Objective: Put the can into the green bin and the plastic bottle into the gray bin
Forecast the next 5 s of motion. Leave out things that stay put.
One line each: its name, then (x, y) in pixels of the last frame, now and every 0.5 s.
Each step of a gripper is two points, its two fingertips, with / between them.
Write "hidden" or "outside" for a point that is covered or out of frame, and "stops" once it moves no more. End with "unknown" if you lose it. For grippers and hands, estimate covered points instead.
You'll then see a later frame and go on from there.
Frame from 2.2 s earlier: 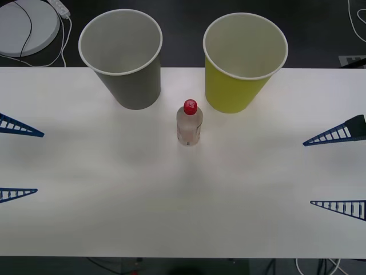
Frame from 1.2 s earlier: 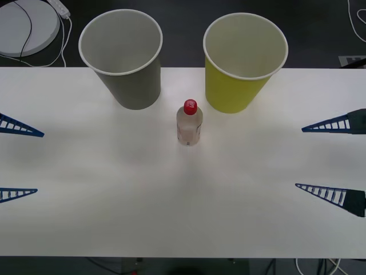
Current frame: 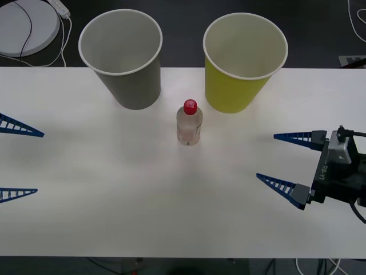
clear plastic bottle with red cap: (189, 124) (189, 124) (189, 124) (189, 124) (189, 124) (189, 124) (189, 124) (189, 124) (189, 125) (191, 127) (202, 127)
robot's right gripper: (259, 176)/(275, 139) (242, 168)/(259, 135) (224, 160)/(243, 130) (208, 152)/(228, 123) (194, 145)/(216, 117) (184, 139)/(206, 112) (178, 136)/(200, 109) (172, 135)/(193, 108) (173, 131)/(188, 113) (180, 124)/(184, 118) (184, 122)/(189, 117)

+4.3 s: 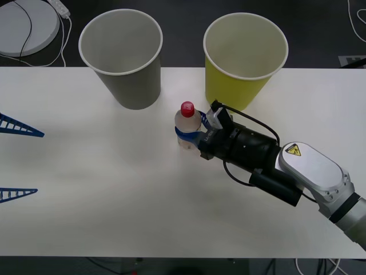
clear plastic bottle with red cap: (188, 127) (199, 127) (210, 128) (221, 128) (230, 123) (233, 113) (236, 103) (236, 93) (234, 83) (238, 64) (232, 50)
robot's right gripper: (178, 125)/(183, 118) (181, 123)/(186, 117) (193, 123)/(197, 118) (210, 125)/(215, 119) (219, 120)/(224, 114) (224, 110)/(228, 103) (223, 102)/(228, 95) (222, 92)/(226, 85) (219, 85)/(224, 79) (223, 66)/(227, 59) (215, 50)/(220, 44)

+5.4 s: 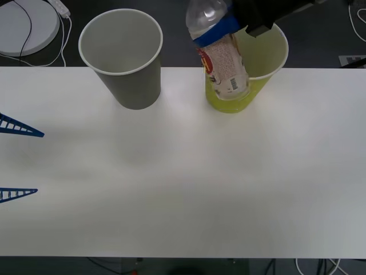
clear plastic bottle with red cap: (218, 38) (207, 20) (185, 12) (163, 9) (144, 7) (130, 5) (125, 3) (121, 3) (128, 27) (136, 53) (134, 59)
robot's right gripper: (199, 40)/(203, 34) (190, 21)/(195, 16) (170, 11)/(177, 7) (147, 8)/(155, 4) (129, 5)/(137, 2) outside outside outside outside outside outside

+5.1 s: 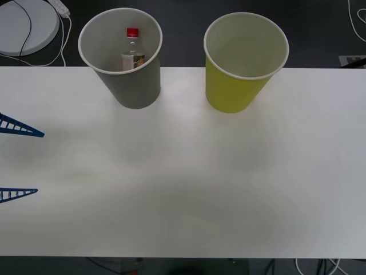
robot's right gripper: outside outside outside (217, 6)/outside (236, 30)/(254, 4) (250, 61)/(264, 26) (255, 100)/(266, 57) (261, 141)/(271, 91) (269, 164)/(274, 111) (271, 184)/(273, 129) (273, 200)/(273, 144)

